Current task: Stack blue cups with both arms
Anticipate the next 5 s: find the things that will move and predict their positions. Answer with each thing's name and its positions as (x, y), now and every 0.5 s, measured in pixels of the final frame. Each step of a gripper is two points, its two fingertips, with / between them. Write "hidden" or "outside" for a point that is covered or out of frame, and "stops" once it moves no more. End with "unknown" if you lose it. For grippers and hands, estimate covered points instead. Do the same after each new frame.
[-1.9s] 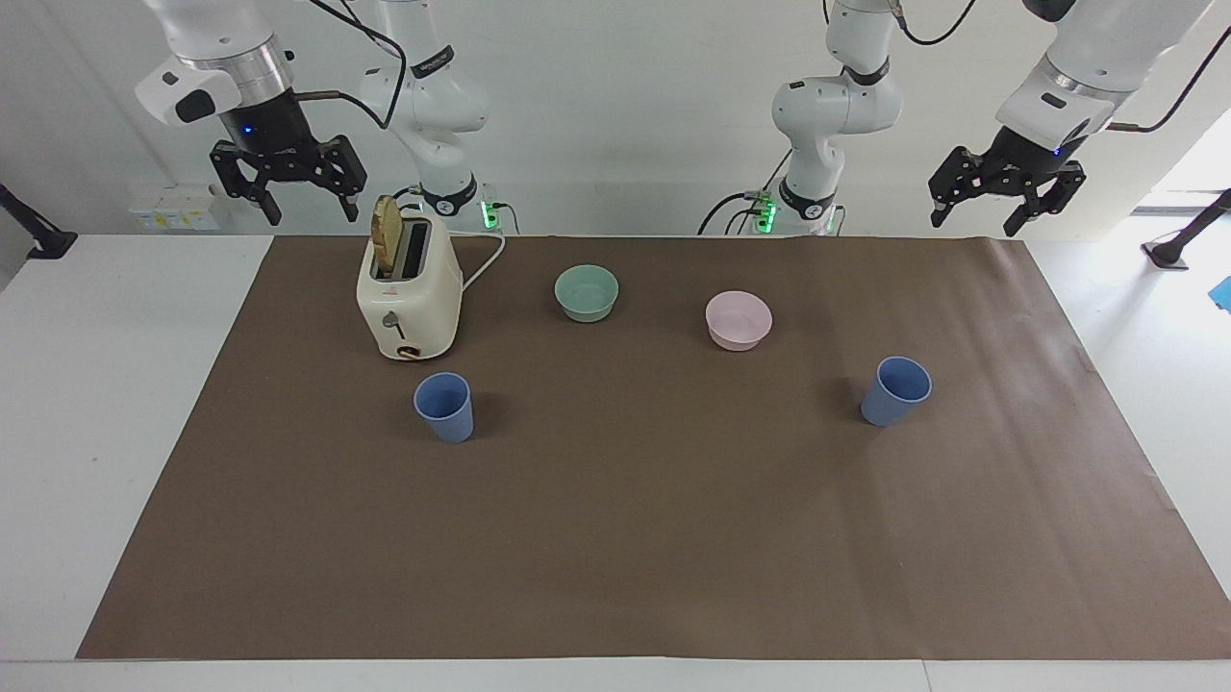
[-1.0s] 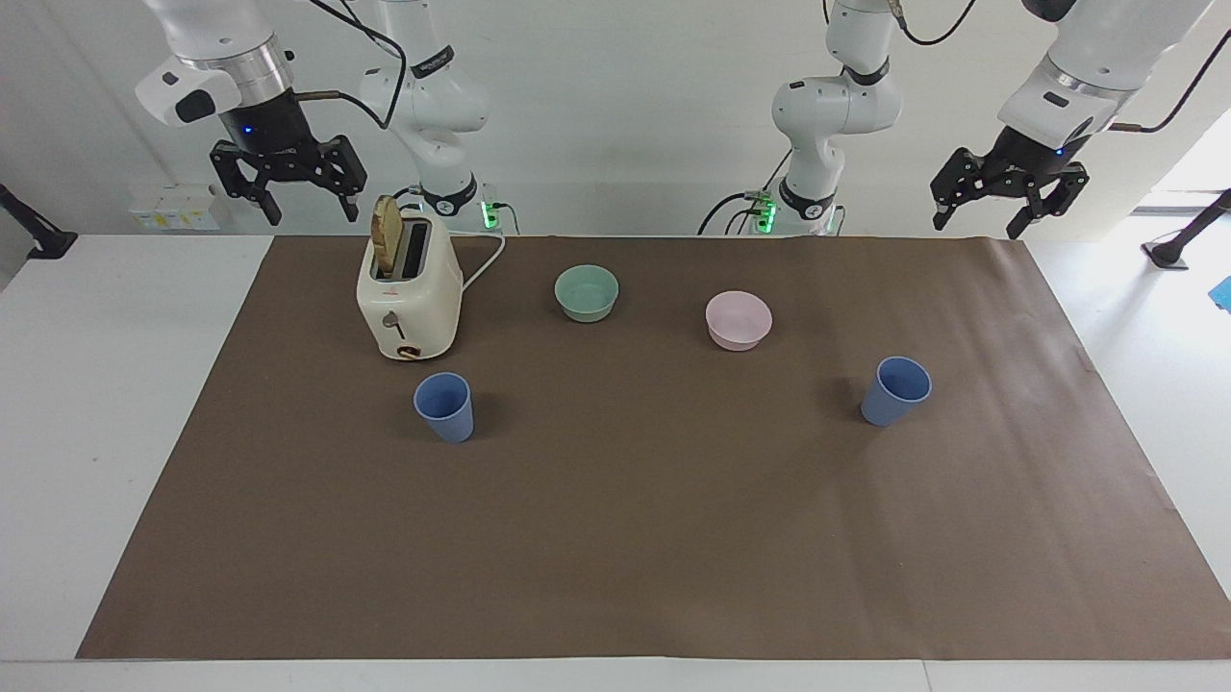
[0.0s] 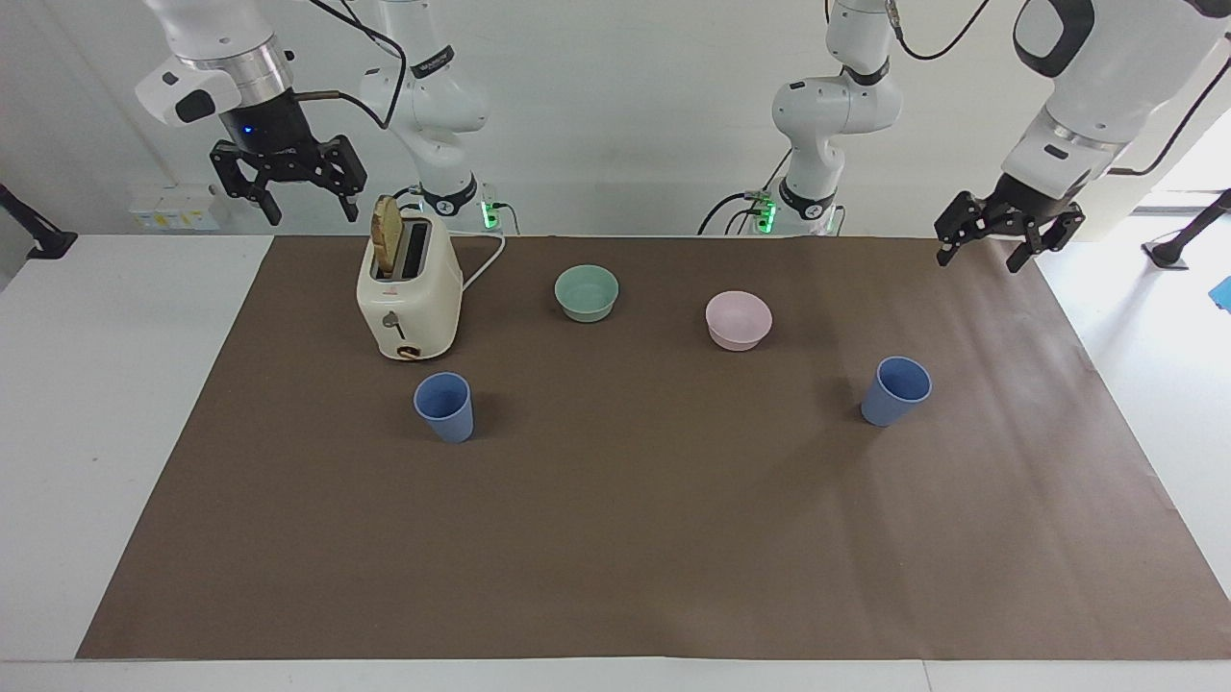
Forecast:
blue cup: (896, 390) (896, 390) (896, 390) (896, 390) (896, 391) (894, 390) (884, 370) (796, 366) (697, 393) (659, 408) (656, 415)
robot's left gripper: (945, 257)/(1011, 263) (931, 321)/(991, 323) (930, 368)/(984, 365) (904, 383)/(955, 378) (906, 389)/(934, 386) (927, 390)/(929, 390) (951, 357)/(953, 357) (815, 354)/(817, 354) (715, 387)/(717, 386) (682, 401)/(684, 400) (677, 405)/(683, 404)

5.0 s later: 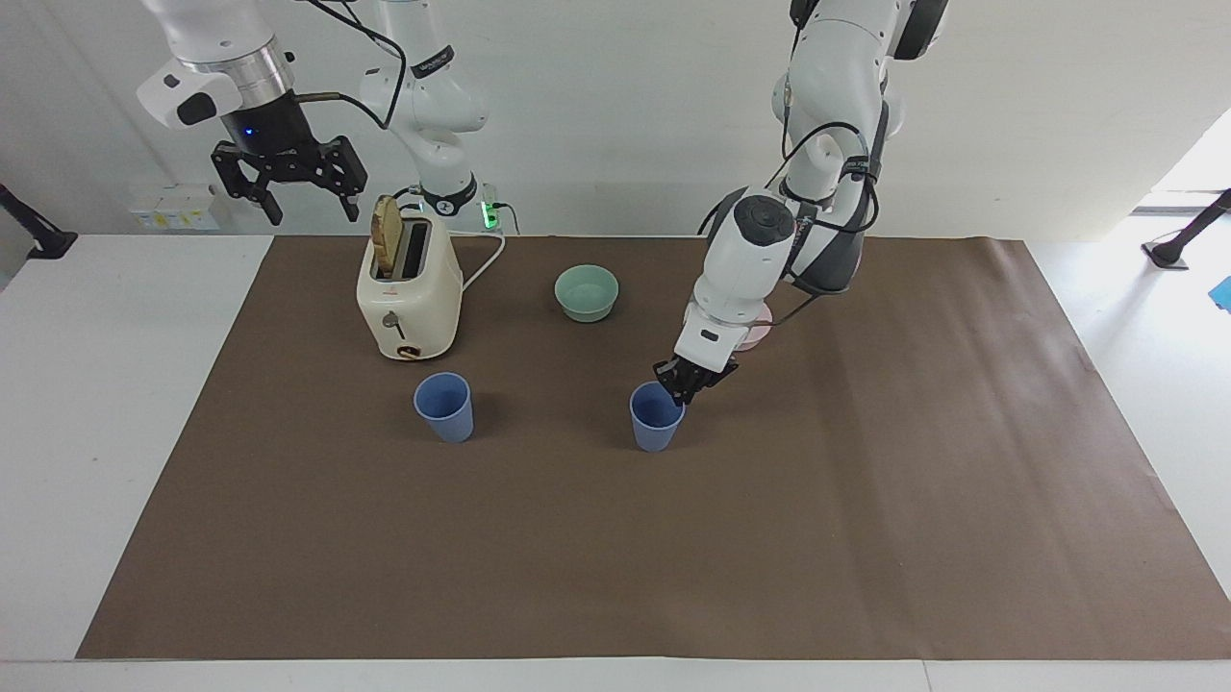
blue cup: (444, 406) (444, 406) (444, 406) (444, 406) (444, 406) (444, 406) (449, 409) (483, 387) (551, 360) (618, 354) (646, 375)
robot's left gripper: (677, 405)/(683, 404) (681, 399)/(727, 390) (797, 345)/(858, 343) (887, 300)/(955, 308) (914, 250)/(985, 260) (923, 233)/(996, 242) (932, 218)/(1005, 225) (944, 215)/(1016, 221) stops
robot's right gripper: (281, 221)/(352, 218) (289, 254)/(358, 251) (318, 324)/(384, 319) (365, 384)/(425, 376) (379, 416)/(436, 408) (400, 417)/(440, 411) (425, 416)/(427, 415) (435, 393)/(437, 393) (524, 357)/(527, 357) (587, 347)/(590, 347) (619, 377)/(622, 377)

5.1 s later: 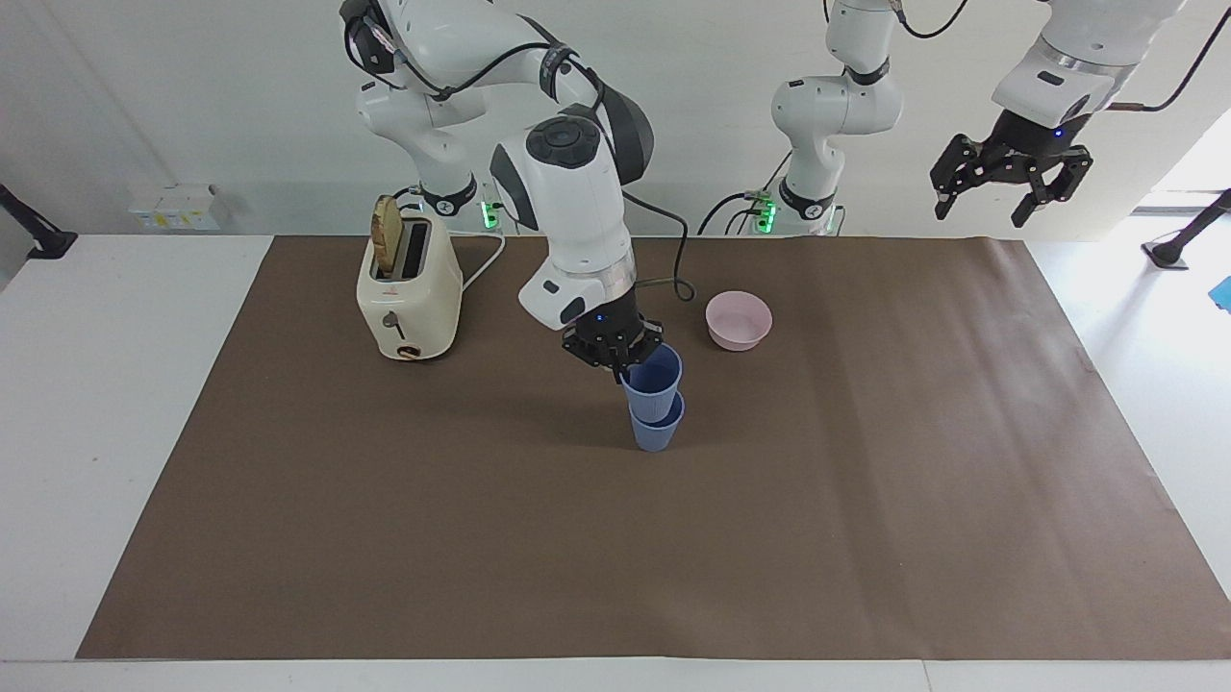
blue cup: (650, 383) (662, 386) (661, 392) (658, 404) stops
robot's right gripper: (621, 381)/(624, 380) (634, 382)/(637, 382) (633, 392)/(636, 392) (631, 402)/(634, 402) (621, 403)/(641, 403) (584, 393)/(644, 394) (475, 365)/(541, 364) (429, 298)/(499, 299) (362, 260)/(434, 259) (342, 251)/(413, 248) (345, 237)/(417, 233)

